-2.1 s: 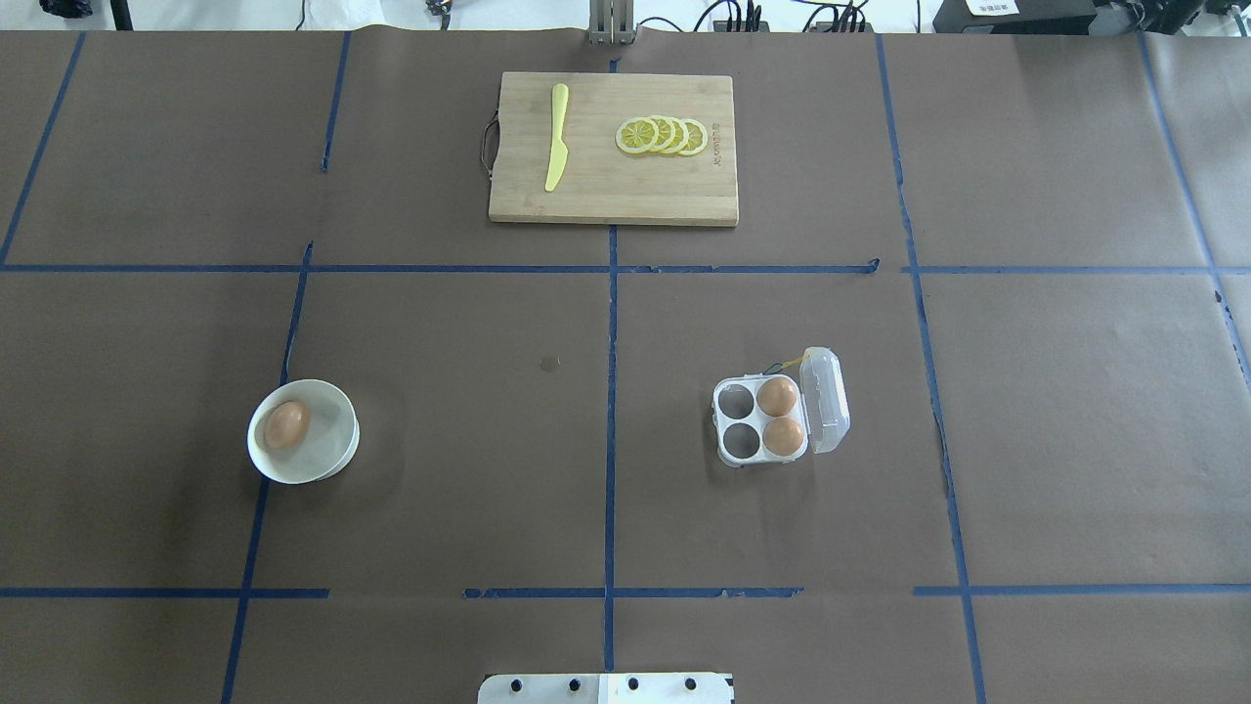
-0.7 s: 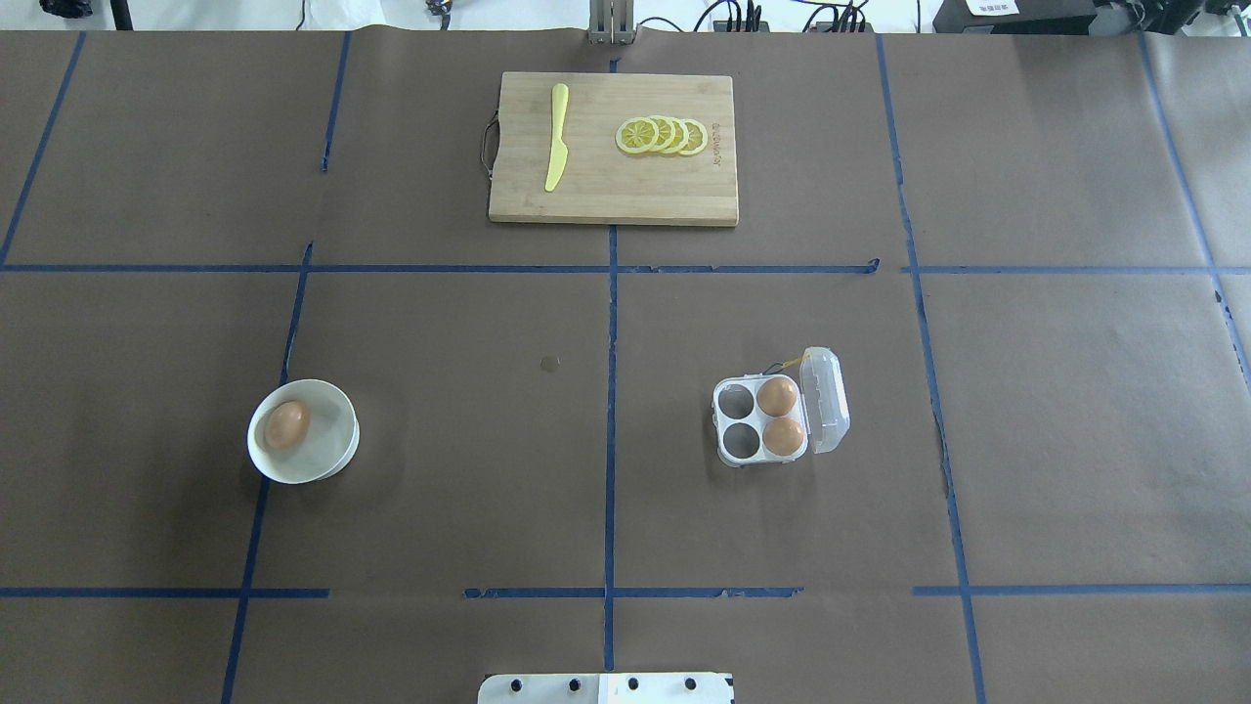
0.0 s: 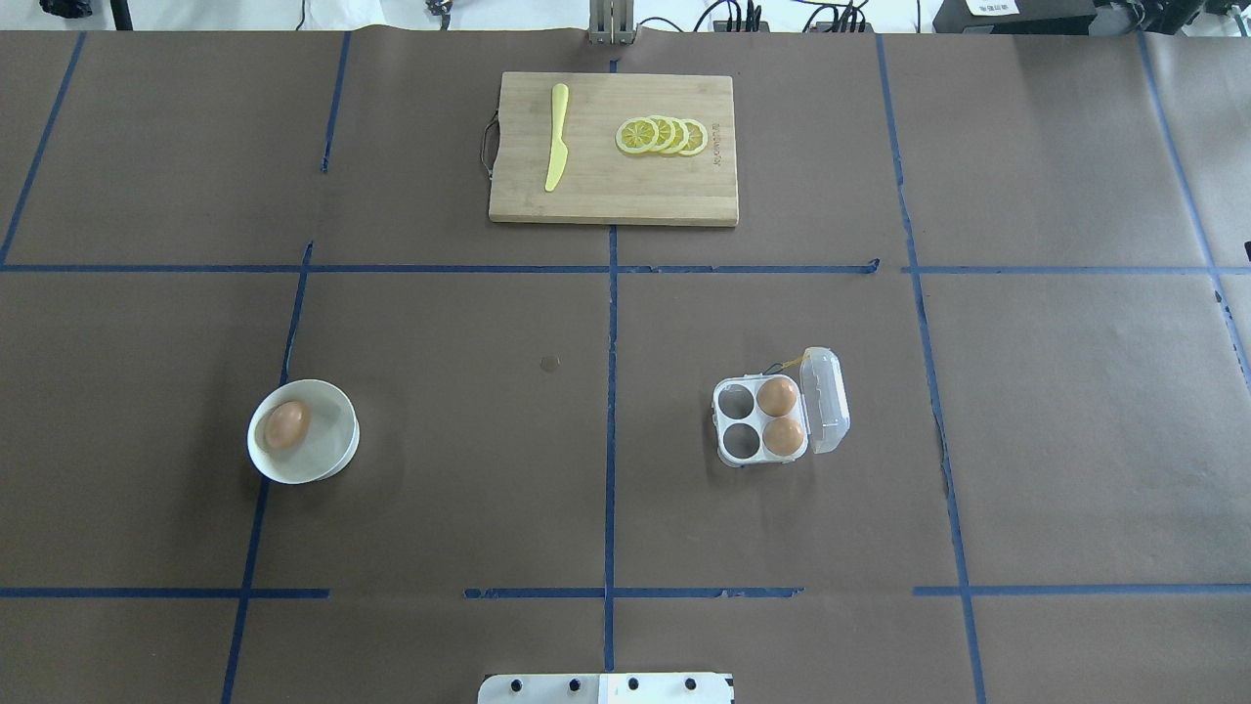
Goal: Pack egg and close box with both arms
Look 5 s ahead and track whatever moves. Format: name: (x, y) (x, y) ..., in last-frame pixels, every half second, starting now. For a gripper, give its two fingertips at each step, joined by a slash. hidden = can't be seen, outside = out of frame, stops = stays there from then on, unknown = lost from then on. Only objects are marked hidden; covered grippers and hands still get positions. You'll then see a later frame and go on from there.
brown egg: (285, 424) (285, 424) (285, 424) (285, 424) (285, 424) (287, 423) (290, 418) (300, 413) (303, 413) stops
robot's left gripper: outside outside/(17, 218) (117, 258)/(163, 296) (222, 351)/(272, 377) (232, 378)/(283, 402) (254, 394)/(303, 415) (277, 417)/(324, 438) stops

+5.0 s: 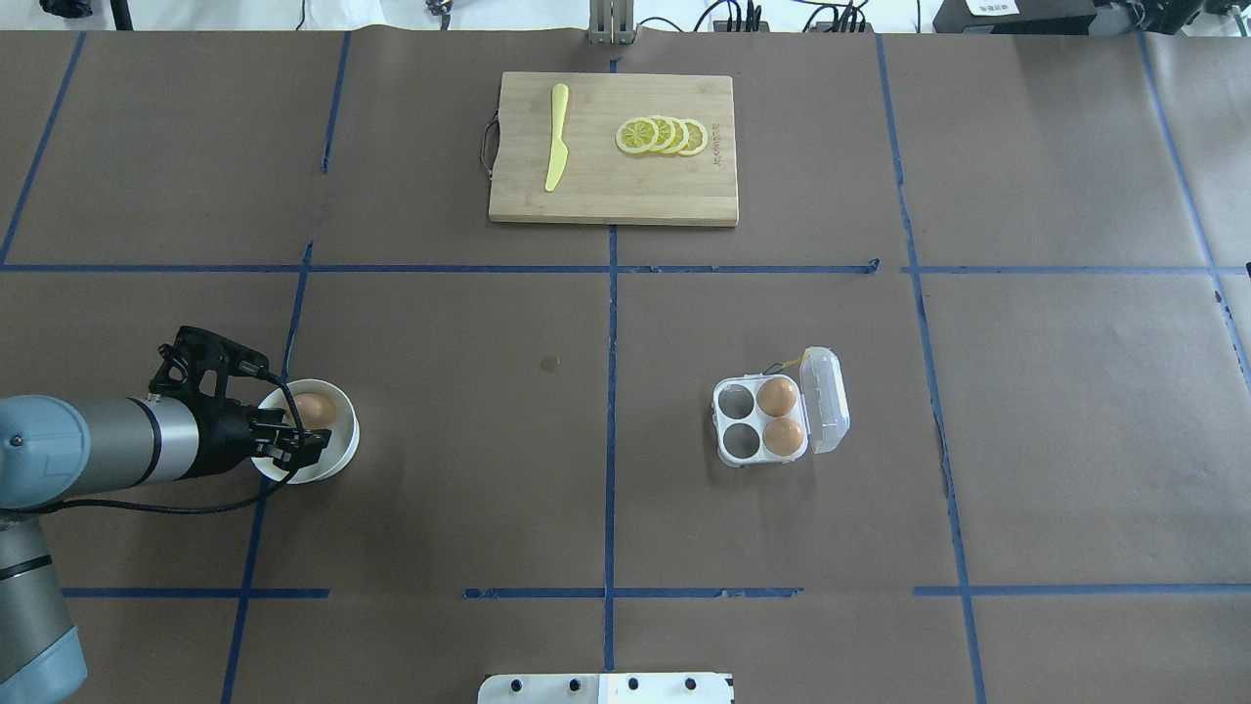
brown egg: (313, 411) (321, 411) (325, 410) (326, 406) (323, 401) (297, 380) (369, 352) (457, 323) (596, 353) (709, 403) (743, 419)
robot's left gripper: (285, 415)/(328, 435) (295, 408)/(339, 428) (305, 403)/(349, 423) (309, 399)/(349, 417) (306, 393)/(345, 410) (282, 371)/(321, 390) (280, 352)/(314, 371) (397, 308)/(430, 306) (579, 357)/(612, 340) (683, 410)/(717, 390) (721, 426)/(757, 406)

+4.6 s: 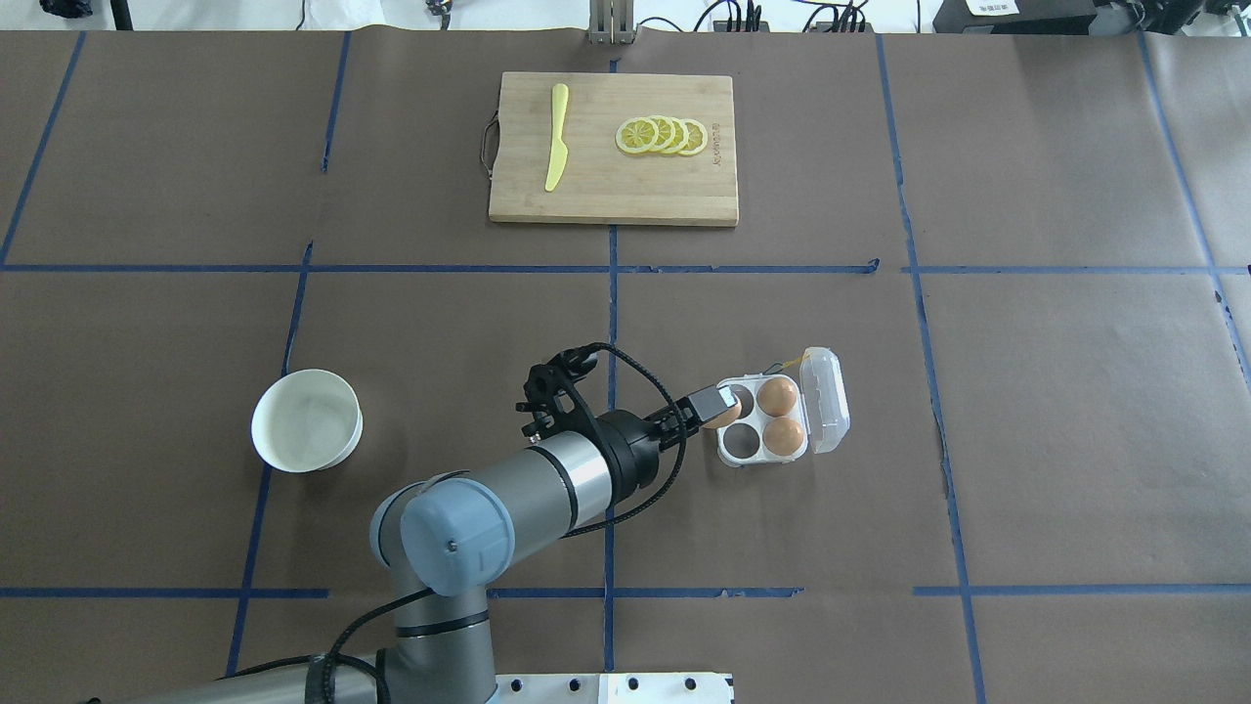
brown egg: (721, 409) (747, 421) (758, 422) (757, 426) (753, 430) (748, 433) stops
robot's left gripper: (692, 413)/(727, 393) (723, 427)/(758, 408) (731, 430)/(767, 411) (729, 432)/(768, 411) (723, 434)/(770, 410) (694, 433)/(758, 415) (575, 382)/(647, 382) (357, 258)/(429, 282) (69, 170)/(139, 216) outside outside
robot's right gripper: (1249, 275)/outside (1249, 274)/outside (1249, 273)/outside (1249, 273)/outside (1249, 273)/outside (1249, 273)/outside (1249, 272)/outside (1249, 270)/outside (1249, 268)/outside (1248, 269)/outside (1194, 274)/outside

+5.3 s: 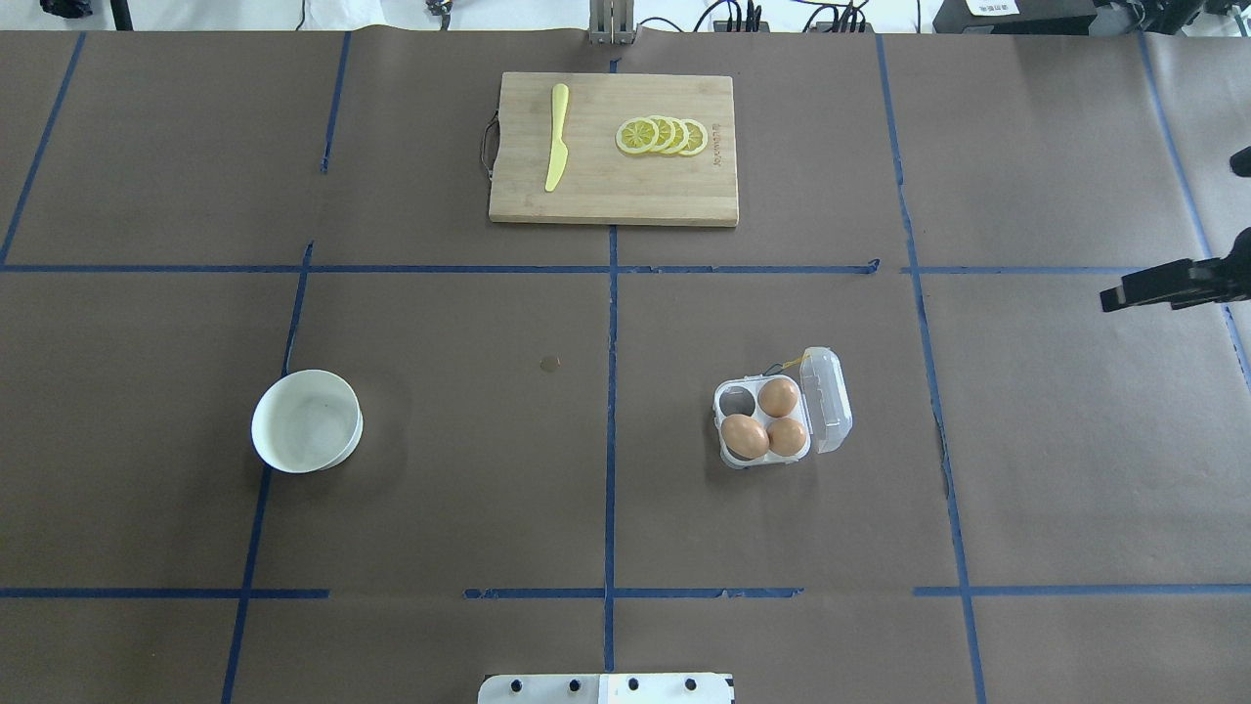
robot's right gripper: (1097, 304)/(1160, 302) (924, 382)/(982, 384) (799, 400)/(804, 400) (833, 369)/(833, 369) (944, 328)/(958, 326) (1118, 287)/(1185, 270) outside outside outside stops

